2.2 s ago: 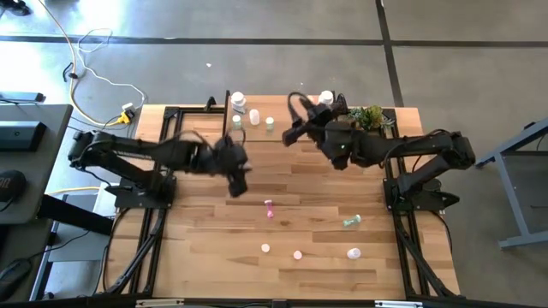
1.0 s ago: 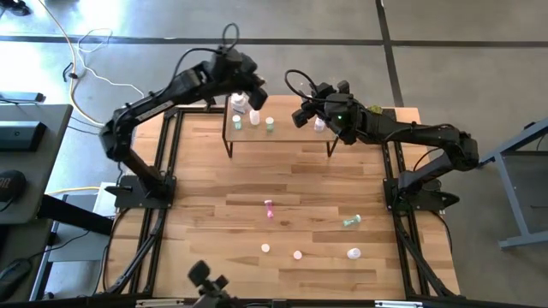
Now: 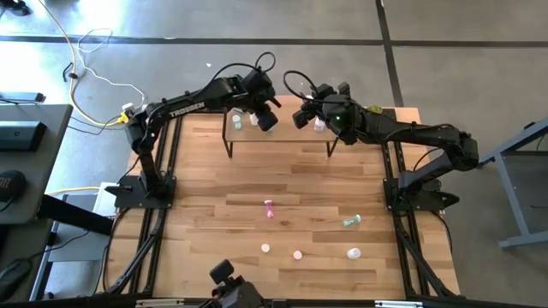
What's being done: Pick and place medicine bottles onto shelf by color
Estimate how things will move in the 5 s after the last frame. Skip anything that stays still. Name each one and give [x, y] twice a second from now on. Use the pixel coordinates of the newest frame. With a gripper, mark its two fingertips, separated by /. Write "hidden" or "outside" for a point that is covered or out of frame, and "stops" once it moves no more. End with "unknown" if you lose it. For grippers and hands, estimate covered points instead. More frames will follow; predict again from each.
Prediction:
robot's left gripper: [266, 106]/[268, 109] [265, 107]/[267, 110] [264, 105]/[268, 112] [266, 98]/[272, 107] [261, 97]/[267, 106] [256, 133]/[260, 141] [245, 161]/[248, 170] [241, 178]/[243, 188] [240, 183]/[242, 193] stops
robot's right gripper: [301, 92]/[310, 87] [301, 92]/[310, 87] [301, 92]/[310, 87] [301, 92]/[310, 87] [300, 99]/[309, 93] [308, 118]/[317, 113] [313, 162]/[320, 158] [333, 195]/[340, 191] [341, 227]/[353, 219] [349, 249]/[361, 243] [349, 257]/[361, 252]

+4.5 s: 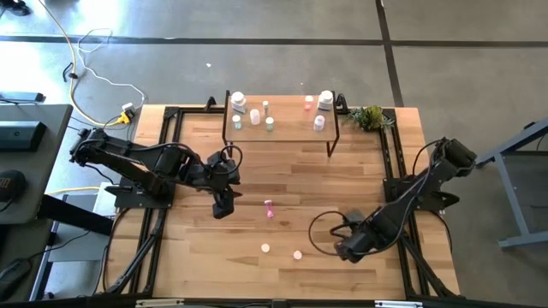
white medicine bottle: hidden hidden hidden hidden hidden hidden hidden [310, 118] [307, 105] [303, 113] [300, 119]
robot's left gripper: [240, 185]/[241, 195] [240, 184]/[241, 195] [240, 184]/[241, 195] [240, 184]/[242, 194] [240, 183]/[242, 194] [242, 169]/[244, 178] [241, 149]/[245, 157] [248, 125]/[253, 132] [249, 122]/[254, 129] [246, 117]/[252, 124] [246, 117]/[252, 124]
robot's right gripper: [349, 249]/[361, 243] [349, 257]/[361, 252] [349, 257]/[359, 254] [350, 259]/[356, 257] [333, 255]/[339, 253] [321, 218]/[327, 215] [318, 167]/[322, 164] [317, 123]/[321, 118] [312, 90]/[317, 86] [311, 103]/[315, 99] [305, 124]/[308, 119]

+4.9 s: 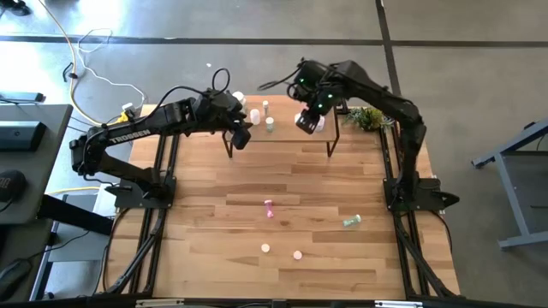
robot's left gripper: [246, 117]/[252, 124] [246, 117]/[252, 124] [246, 117]/[252, 124] [246, 117]/[252, 124] [246, 117]/[252, 124] [246, 117]/[252, 124] [244, 121]/[249, 129] [244, 145]/[248, 153] [245, 165]/[248, 174] [247, 188]/[248, 197] [244, 204]/[244, 214]
robot's right gripper: [305, 120]/[309, 115] [303, 130]/[306, 125] [305, 131]/[307, 125] [304, 132]/[306, 127] [304, 132]/[307, 126] [302, 132]/[305, 125] [302, 124]/[305, 116] [302, 128]/[305, 119] [313, 148]/[316, 140] [317, 180]/[323, 173] [333, 204]/[342, 200]

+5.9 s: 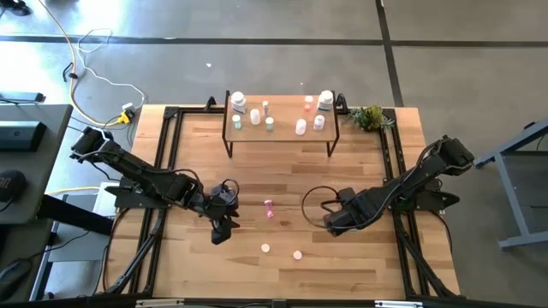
robot's left gripper: [239, 217]/[240, 226] [239, 216]/[240, 225] [239, 216]/[240, 225] [239, 216]/[240, 225] [241, 212]/[242, 221] [241, 210]/[243, 219] [241, 210]/[243, 219] [242, 208]/[244, 217] [246, 207]/[246, 217] [249, 194]/[250, 205] [255, 182]/[256, 192]
robot's right gripper: [341, 220]/[350, 218] [342, 223]/[351, 221] [349, 221]/[357, 216] [350, 225]/[351, 215] [347, 227]/[344, 218] [351, 227]/[349, 218] [348, 225]/[347, 220] [339, 225]/[339, 223] [310, 215]/[311, 213] [282, 194]/[284, 192] [264, 166]/[266, 166]

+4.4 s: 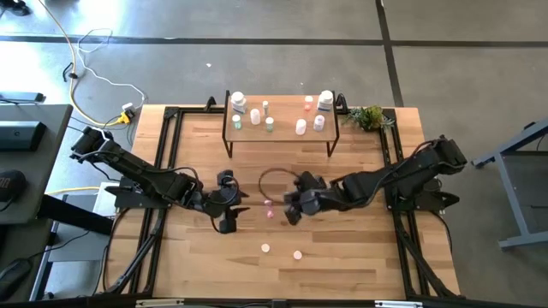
green bottle with white cap: hidden [270, 177] [266, 153] [266, 144] [265, 143] [265, 147] [265, 148] [262, 145] [259, 143] [255, 141] [254, 139]
robot's left gripper: [249, 198]/[250, 208] [254, 185]/[255, 196] [255, 168]/[257, 177] [262, 151]/[263, 159] [264, 143]/[265, 150] [266, 145]/[267, 152] [267, 149]/[267, 152] [267, 149]/[267, 152] [261, 142]/[263, 146] [256, 136]/[259, 140] [256, 136]/[259, 140]
robot's right gripper: [286, 199]/[287, 197] [267, 173]/[269, 173] [263, 150]/[264, 151] [263, 140]/[264, 141] [262, 139]/[263, 140] [261, 144]/[262, 146] [261, 148]/[262, 150] [260, 145]/[264, 149] [262, 131]/[266, 135] [265, 121]/[269, 121] [270, 99]/[274, 97]

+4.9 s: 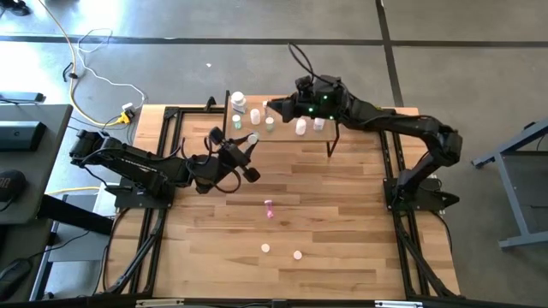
green bottle with white cap: [253, 139] [259, 139] [240, 129] [244, 133] [248, 129] stops
robot's left gripper: [254, 135]/[258, 139] [260, 137]/[263, 141] [241, 128]/[244, 131] [246, 131]/[249, 134] [249, 128]/[252, 131] [250, 127]/[252, 131] [248, 124]/[255, 132] [246, 124]/[254, 133] [245, 125]/[252, 135] [235, 141]/[240, 153] [238, 168]/[241, 179]
robot's right gripper: [268, 104]/[272, 101] [279, 88]/[283, 85] [281, 93]/[286, 88] [287, 87]/[292, 82] [291, 82]/[296, 78] [292, 82]/[297, 78] [292, 89]/[297, 85] [292, 97]/[297, 91] [289, 117]/[293, 110] [284, 133]/[287, 124] [274, 147]/[278, 139]

